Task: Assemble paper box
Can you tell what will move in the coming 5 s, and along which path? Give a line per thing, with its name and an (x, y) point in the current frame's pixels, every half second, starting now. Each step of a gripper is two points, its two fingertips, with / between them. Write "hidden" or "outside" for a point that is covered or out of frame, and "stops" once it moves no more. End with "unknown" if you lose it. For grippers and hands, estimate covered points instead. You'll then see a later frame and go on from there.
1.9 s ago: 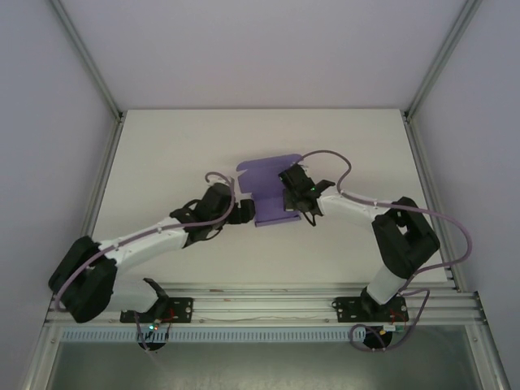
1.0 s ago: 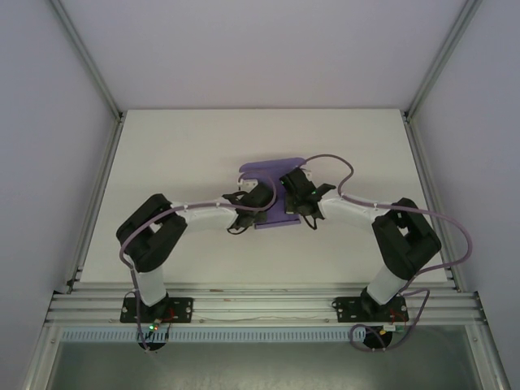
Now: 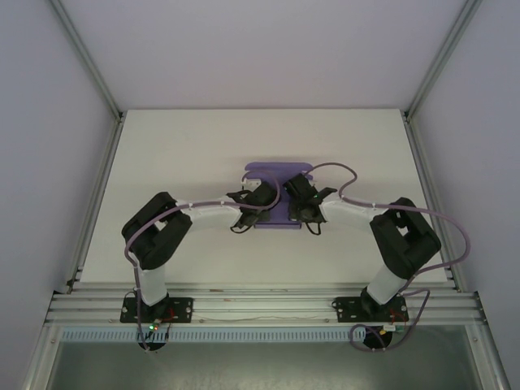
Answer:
purple paper box: (278, 195) (287, 189) (282, 187) (280, 188) (279, 191) (279, 192) (279, 192) (278, 192) (277, 193) (276, 186) (277, 176)
robot's left gripper: (256, 209)/(258, 209) (259, 201)/(260, 201) (259, 200)/(261, 200) (258, 202)/(259, 202) (252, 204)/(266, 205) (237, 168)/(266, 174) (246, 158)/(263, 177) (254, 171)/(259, 180) (253, 175)/(254, 178) (252, 168)/(253, 169) (256, 153)/(256, 153)
robot's right gripper: (294, 214)/(296, 214) (298, 211)/(298, 211) (296, 208)/(304, 207) (290, 190)/(311, 190) (299, 191)/(322, 192) (296, 176)/(322, 164) (298, 175)/(304, 156) (301, 180)/(302, 173) (301, 177)/(301, 176) (299, 167)/(299, 167) (294, 156)/(295, 156)

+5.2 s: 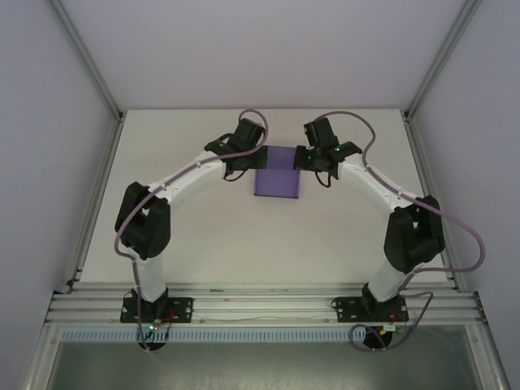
purple paper box: (277, 172) (279, 178) (275, 183) (270, 189) (266, 193) (266, 194) (268, 195) (268, 192) (267, 190) (272, 183) (278, 175)
robot's left gripper: (259, 156)/(260, 156) (261, 169)/(263, 169) (247, 183)/(269, 182) (225, 169)/(251, 164) (229, 176)/(253, 170) (235, 192)/(253, 187) (241, 196)/(254, 192) (249, 190)/(258, 187) (247, 189)/(250, 187) (245, 188)/(247, 186) (235, 163)/(253, 164)
robot's right gripper: (296, 159)/(296, 159) (294, 174)/(295, 174) (291, 183)/(292, 183) (289, 190)/(289, 190) (285, 193)/(285, 193) (283, 204)/(287, 201) (281, 216)/(305, 198) (288, 184)/(313, 186) (273, 191)/(293, 198) (268, 187)/(280, 193) (273, 178)/(280, 183)

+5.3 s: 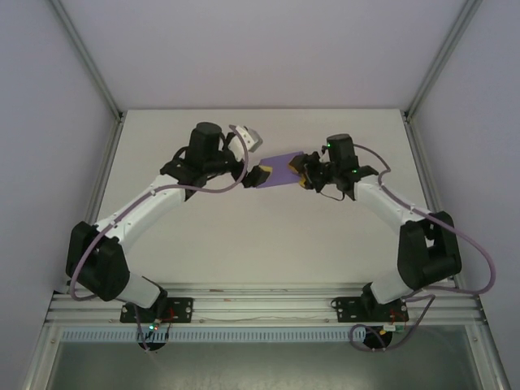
purple paper box: (281, 170) (282, 172) (279, 172) (278, 180) (275, 193) (271, 207) (272, 208) (272, 208) (272, 208) (274, 208) (276, 209)
robot's left gripper: (254, 144)/(270, 170) (253, 164)/(259, 197) (254, 166)/(259, 194) (258, 167)/(261, 181) (256, 181)/(257, 194) (257, 204)/(258, 215) (259, 207)/(260, 218) (259, 206)/(261, 217) (258, 206)/(261, 217) (262, 204)/(265, 215) (263, 205)/(265, 217)
robot's right gripper: (285, 168)/(291, 175) (287, 167)/(291, 177) (285, 167)/(288, 179) (288, 164)/(290, 179) (325, 161)/(348, 166) (307, 193)/(324, 181) (293, 199)/(301, 190) (294, 193)/(294, 193) (291, 193)/(291, 192) (295, 191)/(295, 191) (297, 198)/(297, 198)

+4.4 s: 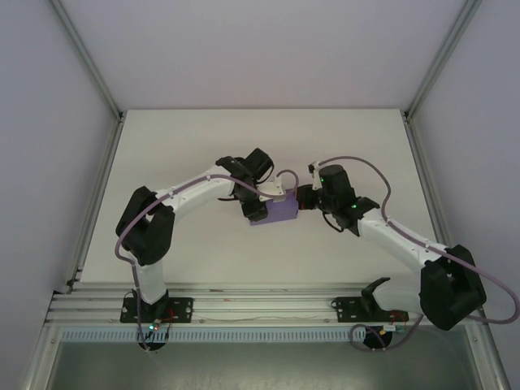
purple paper box: (273, 207) (276, 209) (276, 210) (274, 211) (272, 213) (272, 213) (271, 212) (271, 212) (272, 212) (273, 215) (273, 219)
robot's left gripper: (260, 205)/(263, 216) (263, 206)/(265, 217) (264, 204)/(267, 217) (263, 200)/(268, 219) (242, 183)/(257, 207) (232, 195)/(245, 208) (243, 198)/(247, 203) (247, 201)/(248, 201) (250, 200)/(250, 200) (252, 203)/(252, 203) (251, 204)/(252, 204)
robot's right gripper: (293, 192)/(294, 192) (296, 196)/(297, 196) (298, 200)/(298, 200) (293, 201)/(293, 201) (293, 203)/(293, 203) (291, 202)/(291, 202) (291, 202)/(291, 201) (292, 202)/(292, 202) stops

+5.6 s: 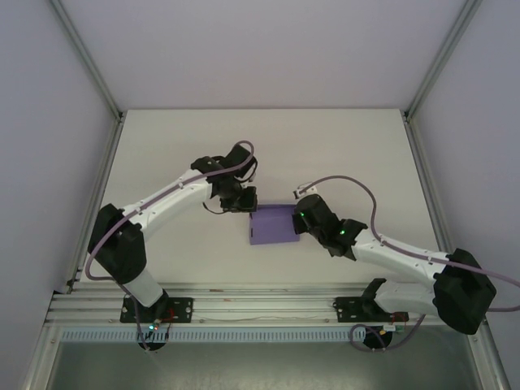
purple paper box: (274, 224) (270, 223) (267, 222) (265, 221) (265, 220) (265, 222) (263, 223) (262, 222) (260, 221) stops
robot's left gripper: (251, 210)/(255, 210) (239, 208)/(256, 213) (228, 210)/(242, 216) (235, 211)/(241, 214) (239, 211)/(240, 211) (242, 215)/(242, 215) (241, 215)/(241, 215) (242, 213)/(242, 213) (239, 212)/(240, 212) (242, 208)/(242, 208) (244, 205)/(244, 205)
robot's right gripper: (293, 210)/(294, 210) (290, 210)/(290, 210) (286, 210)/(287, 210) (286, 210)/(286, 210) stops

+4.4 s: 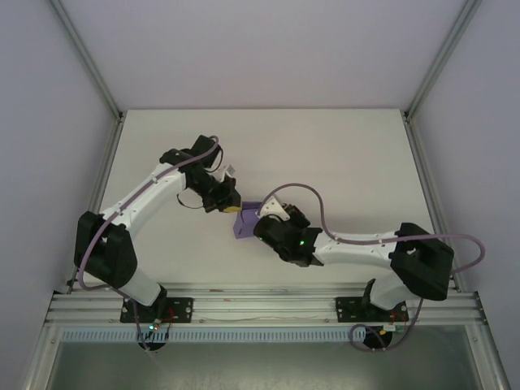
robot's left gripper: (241, 209)/(242, 209) (243, 206)/(244, 206) (248, 204)/(248, 203) (247, 205)/(247, 205) (239, 216)/(240, 216) (230, 217)/(243, 217) (233, 218)/(246, 218) (234, 215)/(246, 215) (237, 216)/(248, 215) (229, 206)/(244, 208) (234, 203)/(242, 206)

